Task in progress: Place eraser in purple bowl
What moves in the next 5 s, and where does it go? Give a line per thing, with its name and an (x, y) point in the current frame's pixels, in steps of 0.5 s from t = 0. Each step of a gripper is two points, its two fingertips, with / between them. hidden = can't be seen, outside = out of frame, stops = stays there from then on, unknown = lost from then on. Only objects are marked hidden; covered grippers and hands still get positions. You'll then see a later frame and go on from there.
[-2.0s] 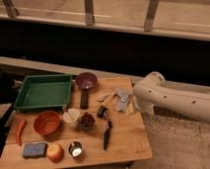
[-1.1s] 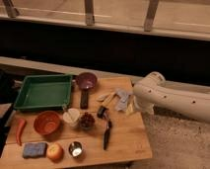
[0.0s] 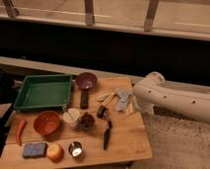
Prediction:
robot's right gripper: (128, 115)/(151, 113) (121, 111)/(144, 106) (103, 101)/(124, 94) (91, 95)/(111, 87) (91, 96)/(110, 87) (80, 96)/(98, 87) (77, 98)/(93, 90) (78, 99)/(93, 92) (78, 100)/(93, 94) (77, 100)/(91, 94) (76, 101)/(91, 94)

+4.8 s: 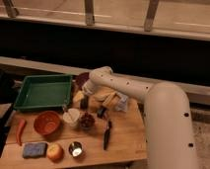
dark rectangular eraser: (84, 99) (84, 99) (84, 100) (84, 99) (84, 99) (84, 100) (85, 99) (89, 89) (93, 81) (87, 79) (83, 78)
robot's right gripper: (76, 101)/(91, 94) (79, 101)/(94, 94) (80, 103)/(95, 96) (79, 104)/(92, 98) (84, 102)/(88, 100) (86, 102)/(87, 102) (87, 102)/(88, 101) (92, 92)/(93, 92) (96, 84)/(97, 84) (91, 82)/(91, 82) (84, 79)/(86, 78)

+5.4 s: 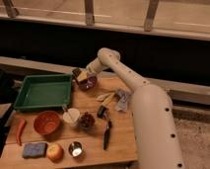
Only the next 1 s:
robot's right gripper: (82, 79)/(84, 78) (80, 80)/(87, 77) (77, 81)/(90, 76)

